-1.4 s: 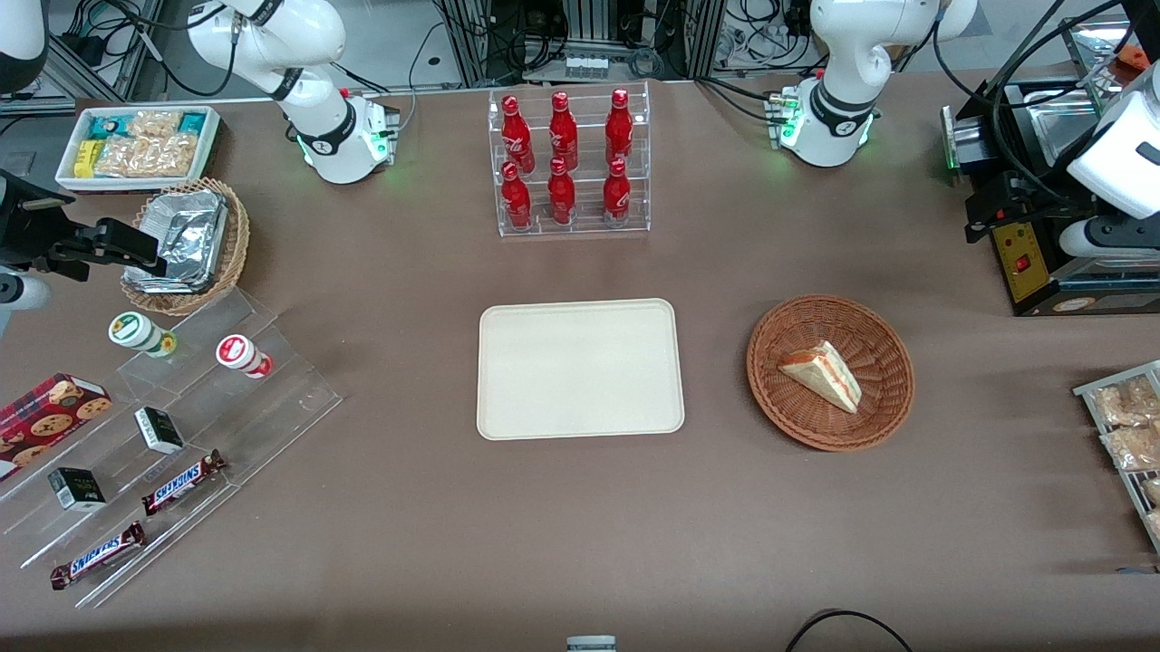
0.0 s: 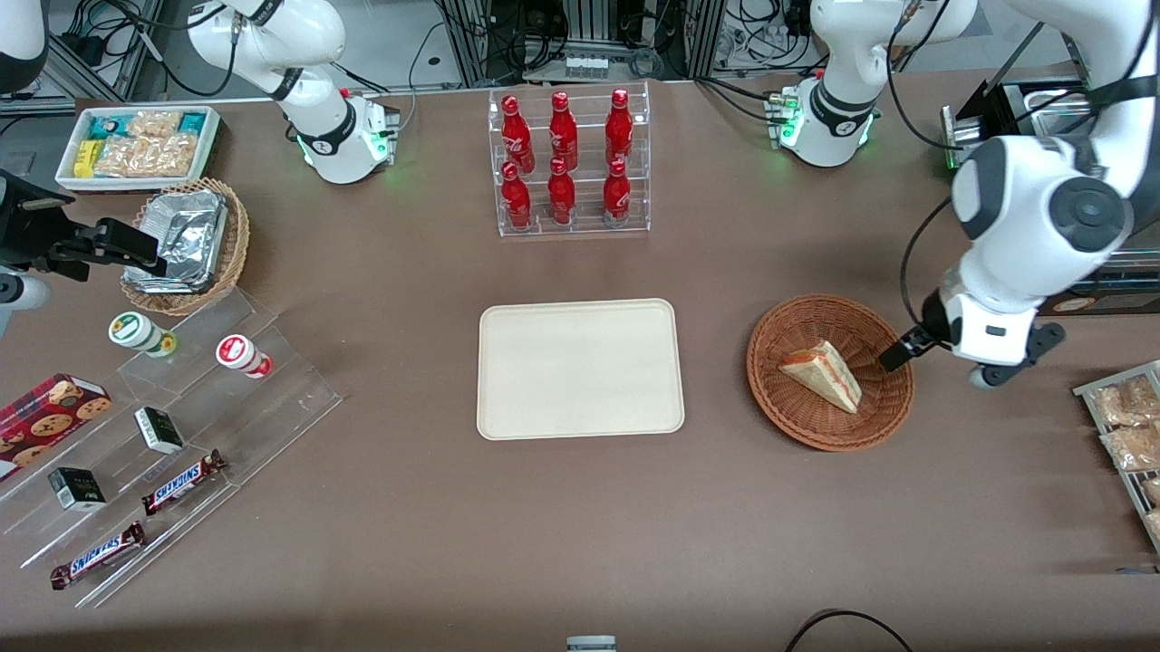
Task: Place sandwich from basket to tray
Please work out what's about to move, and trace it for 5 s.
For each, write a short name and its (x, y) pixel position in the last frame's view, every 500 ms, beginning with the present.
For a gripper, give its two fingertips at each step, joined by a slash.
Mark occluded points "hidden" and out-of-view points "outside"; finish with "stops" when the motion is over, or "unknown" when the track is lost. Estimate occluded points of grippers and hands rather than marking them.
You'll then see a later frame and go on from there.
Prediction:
triangular sandwich: (823, 375) (823, 375) (823, 375) (824, 375) (829, 375) (818, 359) (716, 360) (624, 357) (569, 356) stops
gripper: (888, 365)/(932, 335) (836, 363)/(869, 330) (815, 375)/(844, 342) (811, 374)/(833, 350) (825, 367)/(835, 357) (816, 335)/(824, 330) (702, 320)/(712, 317) (613, 318)/(622, 318) (565, 324)/(573, 324) (567, 329)/(577, 330) (549, 329)/(588, 332)

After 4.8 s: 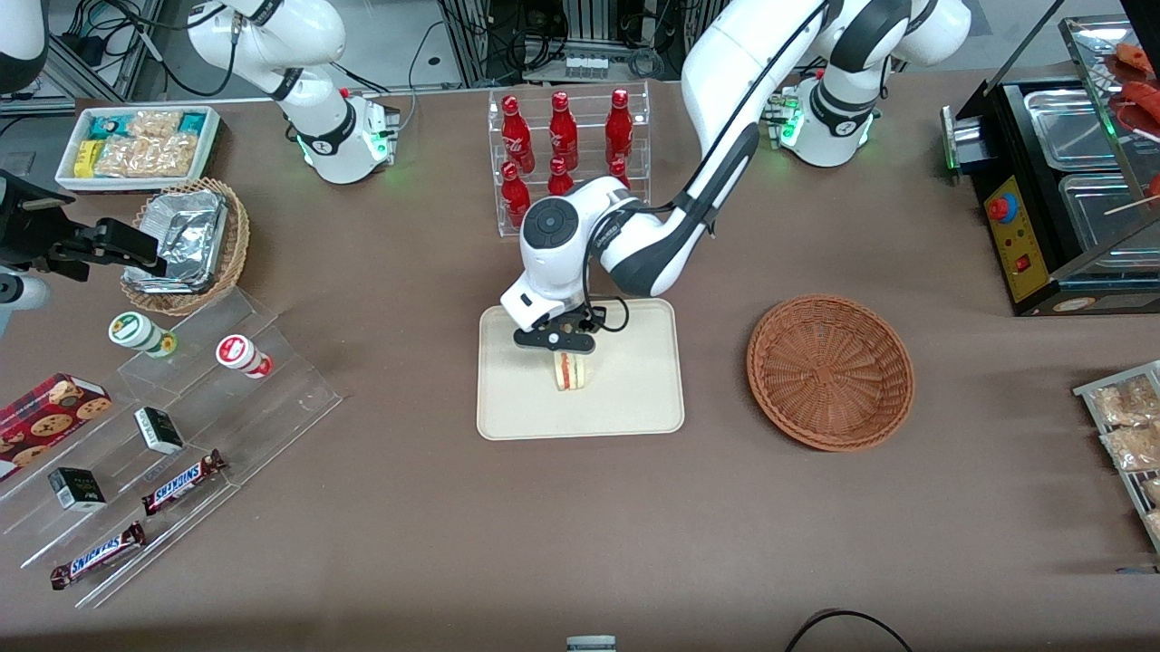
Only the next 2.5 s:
gripper: (554, 333)/(579, 335) (560, 314)/(615, 314) (682, 312)/(748, 301) (811, 288)/(884, 277) (914, 256)/(990, 251) (977, 248)/(1055, 244)

